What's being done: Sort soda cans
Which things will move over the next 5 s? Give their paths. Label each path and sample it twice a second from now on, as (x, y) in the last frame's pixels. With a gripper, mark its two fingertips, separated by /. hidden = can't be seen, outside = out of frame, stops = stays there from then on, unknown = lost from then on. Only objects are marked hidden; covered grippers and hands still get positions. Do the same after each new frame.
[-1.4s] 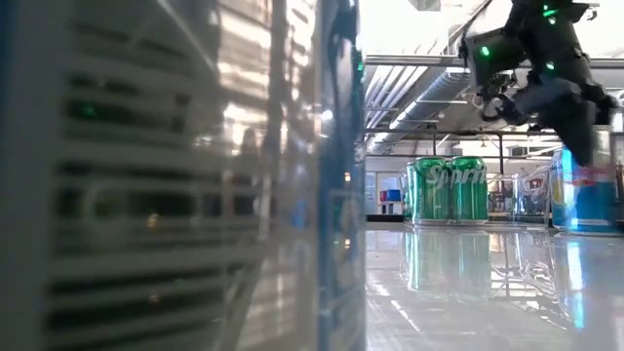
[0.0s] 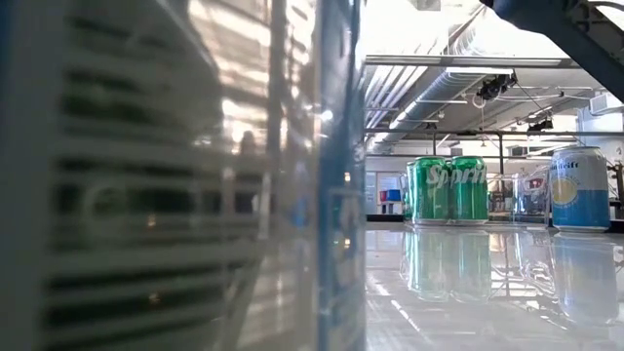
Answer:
right gripper: outside outside outside outside (387, 151)/(401, 145) (426, 111)/(426, 123) (451, 71)/(445, 103) stops

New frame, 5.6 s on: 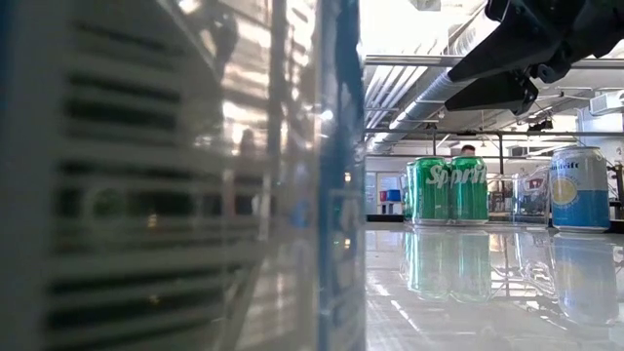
right gripper: (449, 77)/(445, 106) (449, 78)/(443, 105) (447, 79)/(443, 104) (447, 79)/(443, 104) (446, 78)/(443, 103) (444, 75)/(443, 99) (442, 71)/(443, 95) (439, 63)/(444, 83) (435, 74)/(442, 92) (433, 87)/(440, 104) (433, 87)/(440, 104)

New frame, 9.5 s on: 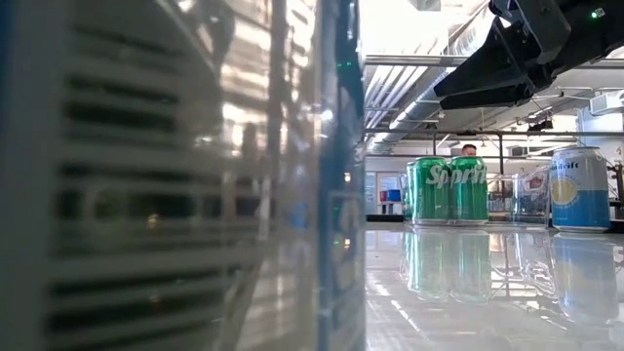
blue and white Spindrift can: (175, 166) (175, 166) (175, 166) (175, 166) (175, 166) (175, 166) (175, 166) (175, 166) (175, 166) (175, 166) (195, 166)
right gripper: (434, 92)/(440, 105) (434, 92)/(440, 105) (434, 92)/(440, 105) (434, 91)/(440, 106) (433, 91)/(441, 107) (433, 90)/(442, 109) (434, 86)/(444, 115) (436, 86)/(444, 117) (436, 85)/(444, 117) (439, 82)/(448, 120) (440, 82)/(448, 121)

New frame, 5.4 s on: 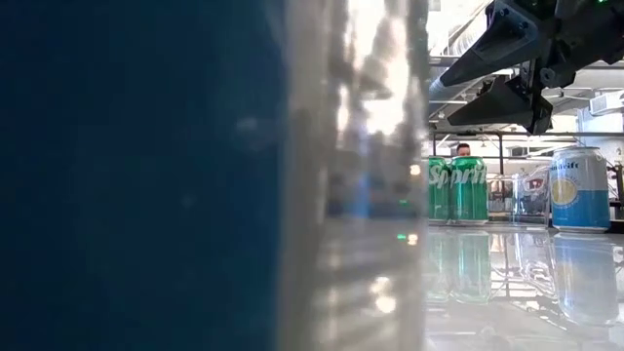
blue and white Spindrift can: (207, 164) (203, 156) (231, 14) (95, 55) (29, 114) (20, 119) (9, 127) (18, 145) (14, 159) stops
left gripper: outside outside outside outside (74, 90)/(57, 101) (50, 86)/(39, 99) (26, 92)/(21, 105) (34, 112)/(25, 122) (20, 107)/(21, 118) outside outside

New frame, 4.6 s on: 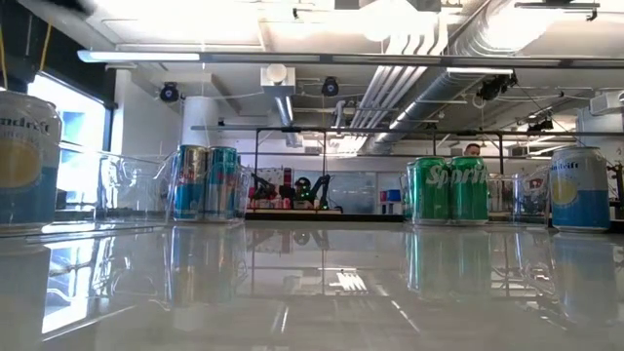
blue and white Spindrift can: (580, 189) (580, 189) (580, 189) (580, 189) (582, 189) (577, 188) (571, 188) (570, 189) (570, 190) (569, 190) (562, 187)
right gripper: outside outside outside (526, 113)/(550, 112) (565, 150)/(590, 143) (568, 163)/(595, 155) (556, 166)/(583, 159) (548, 168)/(576, 160) (551, 169)/(572, 161) (551, 168)/(571, 161) (546, 163)/(565, 156)

